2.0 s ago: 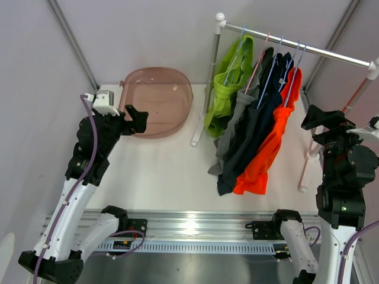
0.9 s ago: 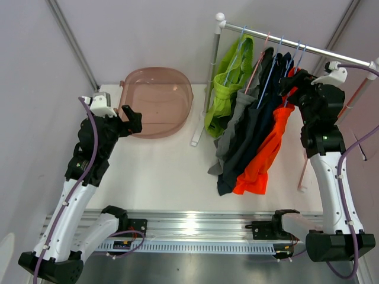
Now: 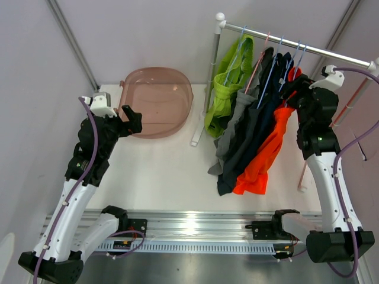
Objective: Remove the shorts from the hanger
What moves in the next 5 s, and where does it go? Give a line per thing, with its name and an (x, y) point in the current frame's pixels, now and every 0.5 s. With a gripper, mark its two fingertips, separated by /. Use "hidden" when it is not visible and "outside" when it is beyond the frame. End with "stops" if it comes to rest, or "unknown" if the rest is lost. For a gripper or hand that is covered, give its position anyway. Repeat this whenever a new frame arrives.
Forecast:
orange shorts: (269, 142) (271, 141) (274, 142) (277, 156) (272, 165) (270, 167) (260, 179) (261, 180) (258, 181) (238, 191) (204, 196)
light blue wire hanger: (294, 79) (308, 82) (319, 85) (322, 99) (310, 108) (310, 110) (303, 118) (303, 120) (310, 111) (315, 88) (323, 84)
robot's left gripper: (118, 117)/(140, 114) (118, 117)/(141, 115) (165, 116)/(181, 129) (245, 158)/(251, 183) (270, 151)/(279, 175) (276, 168)/(276, 168) (246, 199)/(246, 200) (267, 186)/(267, 186) (256, 167)/(256, 167) (220, 166)/(220, 166) (190, 166)/(190, 166)
robot's right gripper: (287, 83)/(302, 90) (288, 79)/(296, 83) (304, 82)/(313, 86) (302, 92)/(311, 96) (297, 102)/(306, 105) (297, 102)/(306, 105) (296, 103)/(304, 107) (296, 103)/(304, 107) (315, 93)/(324, 96) (306, 71)/(315, 76) (321, 68)/(329, 73)

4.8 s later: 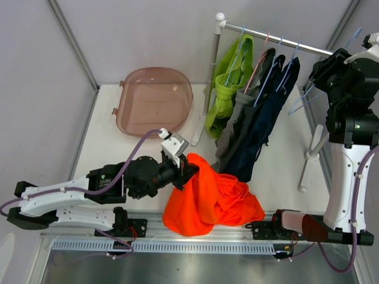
orange shorts: (209, 200) (197, 190) (176, 163) (159, 127) (146, 102) (144, 104) (149, 114) stops
light blue wire hanger: (323, 78) (322, 92) (308, 109) (283, 133) (275, 147) (276, 149) stops
robot's left gripper: (199, 166)/(200, 166) (181, 159)/(181, 160) (163, 115)/(163, 115) (144, 73)/(144, 73) (117, 37)/(117, 37) (143, 46)/(147, 46) (137, 88)/(155, 84) (131, 104)/(152, 101) (134, 119)/(153, 117) stops
robot's right gripper: (318, 64)/(327, 69) (309, 82)/(316, 87) (311, 83)/(324, 91) (304, 90)/(325, 103) (291, 109)/(309, 121) (282, 121)/(300, 131) (266, 138)/(283, 149) (261, 149)/(275, 159) (263, 153)/(270, 157) (262, 153)/(269, 157) (259, 149)/(267, 154)

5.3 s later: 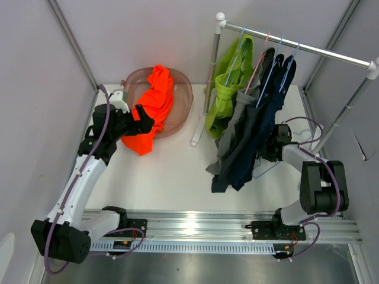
light blue wire hanger: (279, 149) (281, 139) (283, 130) (286, 115) (296, 86) (317, 88) (325, 96) (320, 96) (323, 101) (324, 94) (324, 94)
robot's right gripper: (261, 155)/(264, 157) (262, 154)/(263, 154) (277, 152)/(277, 152) (272, 128)/(273, 128) (280, 100)/(280, 100) (300, 100)/(301, 101) (305, 107)/(305, 107) (299, 103)/(314, 118) (304, 101)/(318, 113) (282, 80)/(293, 88) (279, 81)/(280, 81)

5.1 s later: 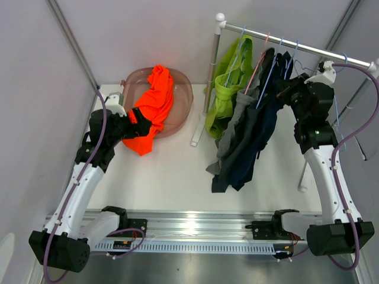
navy shorts: (261, 125) (265, 127) (270, 129) (269, 133) (269, 133) (267, 137) (263, 142) (260, 150) (259, 148) (257, 149) (250, 153)
light blue wire hanger: (324, 95) (322, 96) (317, 100) (321, 99) (316, 101) (317, 100) (319, 99) (321, 98) stops
light blue wire hanger: (285, 73) (291, 82) (300, 96) (296, 102) (296, 102) (292, 104) (288, 107) (286, 112) (294, 121) (298, 116) (293, 121)
robot's left gripper: (131, 124)/(151, 122) (144, 121)/(162, 125) (193, 127)/(208, 145) (235, 149)/(247, 170) (258, 147)/(270, 169) (270, 162)/(270, 162) (244, 189)/(244, 189) (245, 199)/(245, 199) (264, 150)/(264, 150) (241, 184)/(241, 184) (238, 181)/(238, 181)
robot's right gripper: (280, 81)/(280, 81) (287, 85)/(287, 85) (293, 97)/(293, 97) (290, 103)/(290, 103) (289, 103)/(289, 103) (291, 104)/(291, 104) (286, 105)/(286, 105) (289, 103)/(289, 103) (296, 116)/(296, 116) (303, 104)/(303, 104) (295, 112)/(295, 112)

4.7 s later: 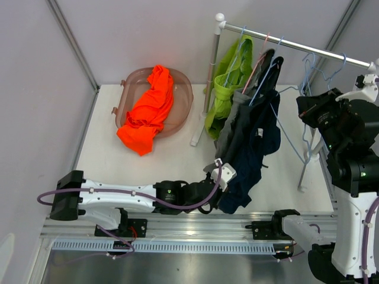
navy shorts: (252, 152) (249, 154) (246, 156) (240, 158) (225, 163) (199, 182) (179, 194) (178, 169) (147, 111) (145, 101) (153, 108)
charcoal black shorts: (245, 126) (248, 123) (250, 120) (251, 117) (249, 116) (247, 120) stops
light blue wire hanger: (296, 109) (290, 129) (285, 150) (284, 163) (292, 143) (303, 100) (308, 91) (306, 92) (302, 93) (303, 91) (305, 92)
robot's left gripper: (228, 190)/(228, 190) (251, 162)/(251, 162) (236, 139)/(236, 139) (231, 127)/(231, 127) (205, 156)/(205, 156) (159, 157)/(159, 157) (157, 163)/(157, 163) (154, 124)/(154, 124) (108, 6)/(108, 6) (154, 82)/(171, 81) (119, 78)/(143, 76)
robot's right gripper: (301, 98)/(301, 98) (298, 119)/(298, 119) (300, 122)/(300, 122) (281, 148)/(281, 148) (299, 131)/(299, 131) (305, 86)/(305, 86) (312, 84)/(312, 84) (302, 86)/(320, 101) (291, 110)/(308, 125) (286, 116)/(303, 127) (278, 88)/(292, 98)

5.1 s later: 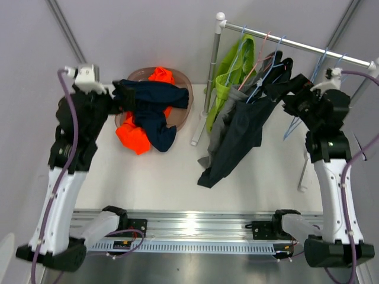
charcoal black shorts: (247, 123) (247, 123) (253, 124) (263, 122) (266, 121) (266, 121) (276, 125) (277, 129) (271, 126) (268, 127) (264, 126)
light blue wire hanger: (316, 98) (318, 98) (322, 97) (324, 96) (324, 96) (324, 96) (333, 99) stops
light blue wire hanger: (306, 93) (307, 94) (309, 92) (311, 92) (311, 93) (310, 93) (323, 98) stops
light blue wire hanger: (269, 73) (269, 73) (271, 75) (282, 76) (286, 76) (287, 75) (295, 77) (290, 83) (284, 86) (280, 91) (277, 102)
robot's left gripper: (111, 89)/(136, 89) (121, 123)/(143, 122) (121, 122)/(144, 122) (177, 116)/(190, 134) (238, 130)/(248, 150) (258, 131)/(267, 150) (262, 140)/(262, 140) (250, 145)/(251, 146) (251, 149)/(252, 151) (257, 146)/(257, 146) (250, 146)/(250, 146)
robot's right gripper: (269, 86)/(283, 96) (260, 79)/(268, 83) (263, 81)/(263, 81) (278, 83)/(278, 83) (277, 84)/(277, 84) (279, 84)/(279, 84) (284, 85)/(284, 85) (279, 88)/(279, 88) (280, 84)/(280, 84) (276, 83)/(276, 83) (274, 94)/(274, 94)

